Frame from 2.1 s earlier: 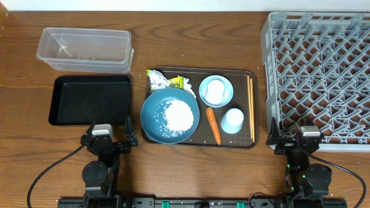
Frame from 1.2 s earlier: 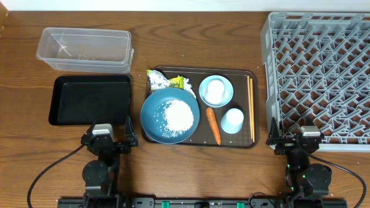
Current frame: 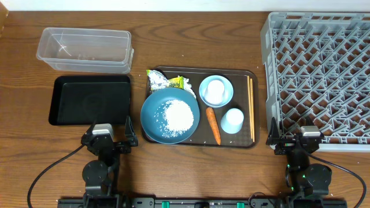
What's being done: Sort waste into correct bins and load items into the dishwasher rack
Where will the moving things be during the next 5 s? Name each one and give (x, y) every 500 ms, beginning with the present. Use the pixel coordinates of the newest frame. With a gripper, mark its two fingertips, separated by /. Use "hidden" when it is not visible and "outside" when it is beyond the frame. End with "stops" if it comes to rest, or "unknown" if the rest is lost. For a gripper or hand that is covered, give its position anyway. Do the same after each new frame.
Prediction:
robot's left gripper: (98, 119)/(128, 117) (98, 119)/(128, 117) (106, 119)/(133, 117) (140, 124)/(152, 124) (146, 138)/(159, 136) (118, 156)/(142, 144) (123, 136)/(149, 127) (147, 136)/(174, 131) (167, 120)/(196, 121) (177, 124)/(204, 131) (183, 122)/(208, 133)

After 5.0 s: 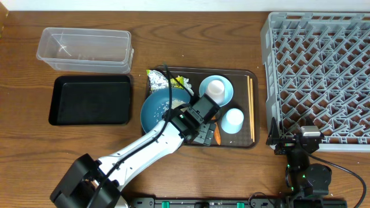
large blue plate: (170, 116) (170, 116) (170, 116) (170, 115) (168, 115) (166, 115) (158, 105) (129, 92) (122, 88) (114, 84) (104, 81)
white rice: (177, 117) (177, 117) (177, 117) (177, 116) (176, 116) (173, 115) (165, 105) (123, 102) (119, 99) (116, 96) (108, 97)
robot's left gripper: (182, 122)/(208, 132) (182, 125)/(205, 137) (184, 125)/(199, 133) (186, 127)/(196, 132) (189, 129)/(193, 131) (190, 130)/(190, 130) (189, 113)/(189, 114) (155, 93)/(156, 93) (143, 73)/(144, 73) (127, 65)/(128, 65) (116, 62)/(117, 62)

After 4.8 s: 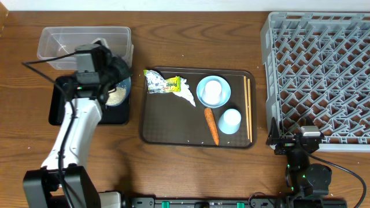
large blue plate: (110, 82) (96, 79) (86, 81) (82, 80) (85, 82) (85, 84) (91, 81) (114, 77) (144, 94) (168, 102) (168, 110)
white rice: (114, 95) (99, 101) (94, 106) (90, 106) stops
robot's left gripper: (123, 62)/(124, 62) (103, 63)/(104, 63) (82, 63)/(82, 62) (75, 63)/(75, 62) (77, 68)/(77, 67) (77, 69)/(77, 69) (80, 68)/(80, 67) (130, 77)/(130, 77) (180, 109)/(181, 109) (197, 110)/(198, 110) (195, 117)/(197, 117)

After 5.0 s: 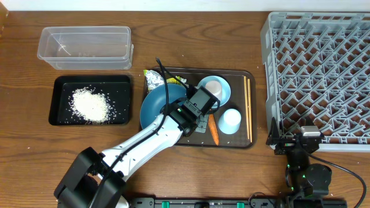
robot's left gripper: (195, 117)/(197, 117) (192, 124)/(196, 125) (189, 116)/(201, 119) (180, 113)/(209, 118) (136, 113)/(165, 107) (129, 117)/(159, 111) stops
robot's right gripper: (273, 118)/(305, 118) (273, 118)/(305, 118) (273, 118)/(305, 118) (273, 118)/(305, 118) (273, 118)/(305, 118) (273, 118)/(305, 118) (273, 118)/(305, 118) (273, 118)/(305, 118) (273, 118)/(305, 118) (243, 138)/(255, 129) (240, 144)/(247, 135)

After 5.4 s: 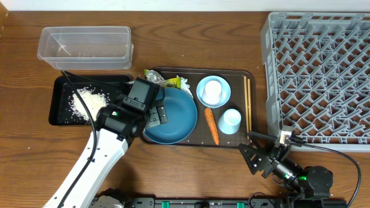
light blue cup: (230, 121) (230, 121) (230, 121) (230, 121) (230, 121) (230, 121) (230, 124) (257, 100) (327, 93) (358, 102) (352, 107)
robot's right gripper: (239, 145)/(248, 133) (247, 132)/(266, 128) (247, 126)/(273, 124) (233, 121)/(261, 116) (220, 119)/(247, 113) (218, 118)/(244, 114) (220, 120)/(236, 117) (239, 97)/(257, 97) (347, 76)/(363, 90) (369, 91)/outside (357, 90)/outside

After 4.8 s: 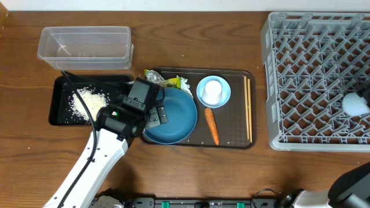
light blue cup: (355, 104) (349, 112) stops
small white cup: (213, 91) (213, 91) (213, 91) (213, 91) (213, 91) (213, 91) (212, 92) (213, 89) (220, 75) hidden hidden
robot's right gripper: (364, 91)/outside (331, 80)/(348, 96) (243, 71)/(264, 74) (204, 86)/(228, 82) (202, 89)/(224, 86) (202, 92)/(224, 89) (200, 93)/(220, 90) (203, 92)/(219, 90) (211, 77)/(228, 76) (323, 34)/(343, 42) outside

